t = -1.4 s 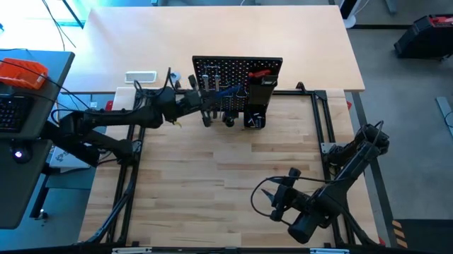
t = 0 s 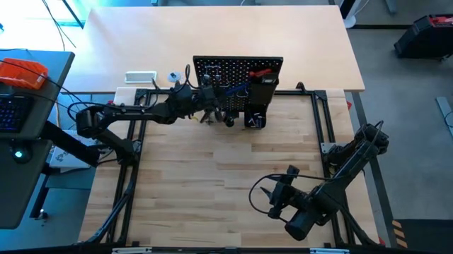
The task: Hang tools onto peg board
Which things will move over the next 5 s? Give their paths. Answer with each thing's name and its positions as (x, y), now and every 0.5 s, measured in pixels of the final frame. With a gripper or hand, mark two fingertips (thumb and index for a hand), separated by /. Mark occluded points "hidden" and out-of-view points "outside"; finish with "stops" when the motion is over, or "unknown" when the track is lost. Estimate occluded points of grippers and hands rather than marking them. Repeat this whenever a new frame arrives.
blue-handled cutters: (236, 90) (236, 93) (236, 96) (236, 99) stops
robot's left gripper: (233, 91)/(233, 92) (236, 89)/(236, 89) (234, 89)/(235, 91) (233, 89)/(236, 93) (237, 94)/(239, 99) (237, 98)/(239, 103) (238, 104)/(240, 109) (240, 118)/(241, 123) (228, 145)/(228, 150) (216, 153)/(216, 159) (197, 148)/(197, 153)
robot's right gripper: (261, 186)/(265, 176) (261, 186)/(266, 176) (261, 186)/(266, 177) (261, 186)/(266, 177) (261, 186)/(266, 177) (261, 187)/(266, 177) (261, 187)/(266, 177) (264, 186)/(268, 176) (265, 184)/(269, 175) (265, 173)/(270, 164) (280, 152)/(285, 142)

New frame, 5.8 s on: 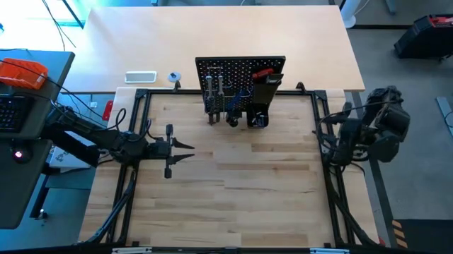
robot's left gripper: (195, 148)/(195, 154) (196, 139)/(197, 145) (195, 127)/(195, 132) (178, 125)/(178, 130) (173, 127)/(174, 131) (174, 128)/(174, 132) (176, 131)/(176, 135) (175, 126)/(176, 129) stops
robot's right gripper: (312, 131)/(315, 120) (308, 149)/(308, 138) (318, 136)/(319, 128) (314, 128)/(316, 121) (313, 139)/(313, 131) (300, 145)/(301, 138) (290, 133)/(291, 129) (286, 126)/(287, 124) stops

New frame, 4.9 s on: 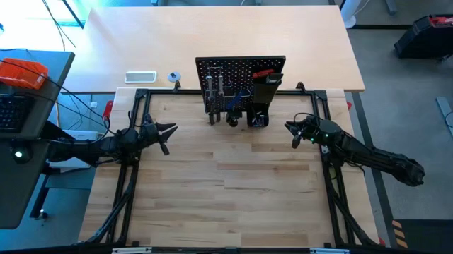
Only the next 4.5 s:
human hand: outside outside outside outside (1, 159)/(12, 155) (3, 157)/(14, 151) (6, 152)/(17, 144) (8, 149)/(18, 140) stops

